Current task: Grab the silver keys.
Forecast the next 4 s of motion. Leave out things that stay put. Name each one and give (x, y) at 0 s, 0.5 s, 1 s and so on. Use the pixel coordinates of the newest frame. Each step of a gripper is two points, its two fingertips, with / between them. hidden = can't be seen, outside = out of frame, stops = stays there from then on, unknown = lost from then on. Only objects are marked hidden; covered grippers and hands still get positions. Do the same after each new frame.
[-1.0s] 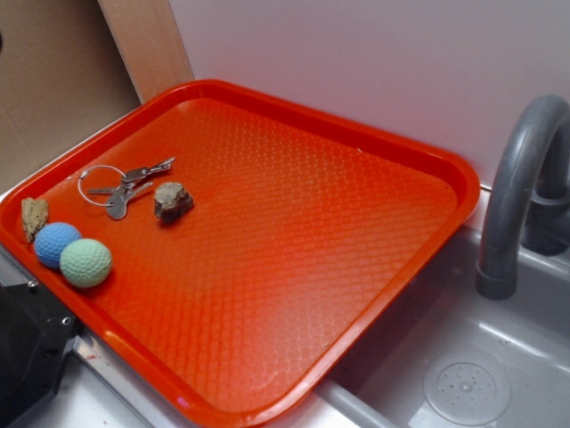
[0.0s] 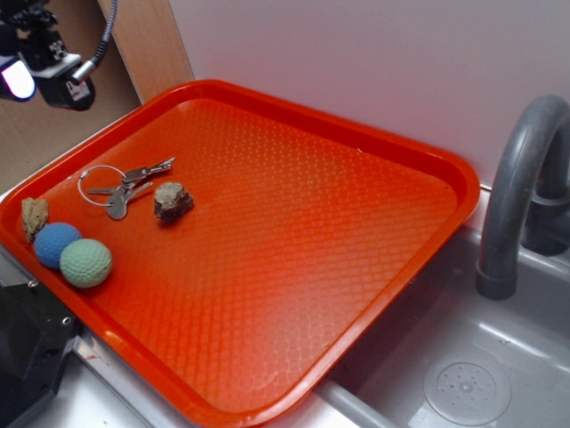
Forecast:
silver keys on ring: (125, 185) (125, 185) (125, 185) (125, 185) (129, 182) (132, 178) (152, 115) (170, 25) (166, 26)
robot's right gripper: (19, 92)/(68, 99) (16, 128)/(66, 123) (31, 162)/(77, 155) (71, 189)/(112, 185) (100, 191)/(121, 191) (105, 192)/(117, 194) (170, 89)/(178, 95) outside outside

